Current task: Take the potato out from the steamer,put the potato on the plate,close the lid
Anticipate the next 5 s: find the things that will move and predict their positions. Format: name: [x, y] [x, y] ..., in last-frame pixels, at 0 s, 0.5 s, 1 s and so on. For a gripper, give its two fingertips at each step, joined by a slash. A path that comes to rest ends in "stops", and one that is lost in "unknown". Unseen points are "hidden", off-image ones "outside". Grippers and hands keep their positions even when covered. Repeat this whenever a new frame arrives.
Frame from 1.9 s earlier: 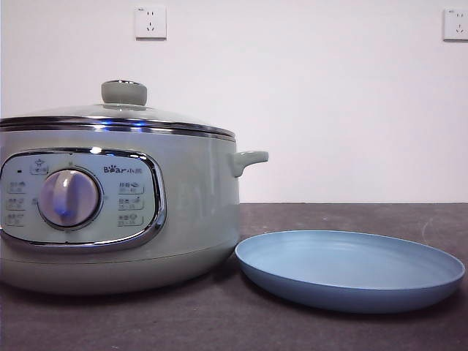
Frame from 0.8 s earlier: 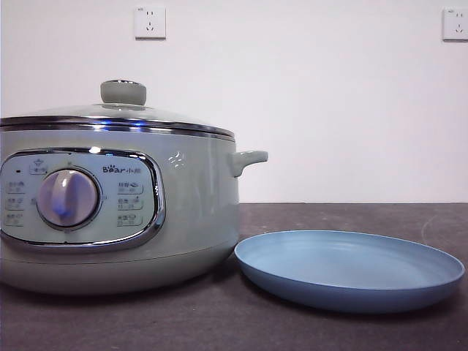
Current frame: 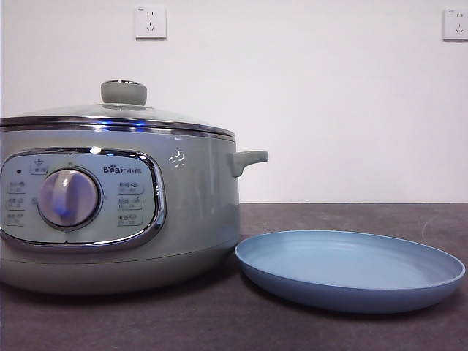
glass lid with grey knob: [118, 117] [118, 117] [118, 117] [118, 117] [118, 117] [126, 50] hidden hidden hidden hidden hidden
left gripper: outside outside [97, 45]/[144, 10] [106, 71]/[158, 51] [111, 97]/[157, 95] outside outside outside outside outside outside
right gripper: outside outside outside outside outside outside outside outside outside [101, 41]/[159, 64] [99, 100]/[164, 119]

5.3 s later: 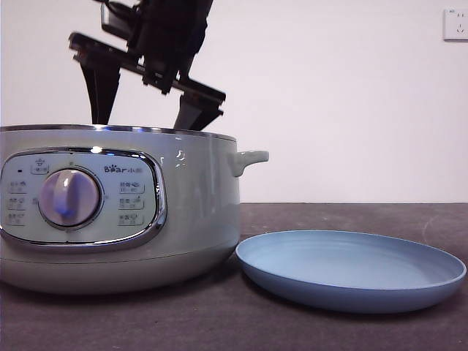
orange-brown potato: hidden hidden [144, 130] hidden hidden hidden [374, 145] [378, 221] [366, 254] [371, 249] [371, 249]
right gripper: [98, 141]/[167, 156] [98, 188]/[161, 200] [113, 150]/[164, 156] outside outside outside [346, 155]/[401, 148] [348, 231]/[403, 226] [336, 266]/[391, 260] [324, 269]/[404, 264] [321, 148]/[395, 161]

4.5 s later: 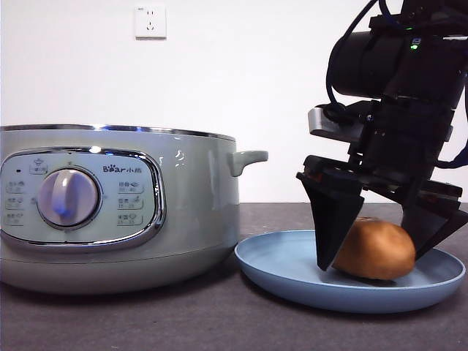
glass lid with grey knob: hidden hidden [124, 19] [125, 60] [121, 111] [119, 109] [118, 109] [118, 113] stops
left gripper: outside outside outside [125, 36]/[165, 37] [118, 97]/[159, 98] [112, 96]/[155, 97] [111, 98]/[153, 100] [112, 100]/[155, 103] [113, 100]/[155, 103] [113, 101]/[156, 104] [109, 101]/[158, 104]
right gripper: [323, 269]/[404, 265] [320, 140]/[394, 154] [319, 69]/[388, 93] outside outside outside outside outside outside outside outside

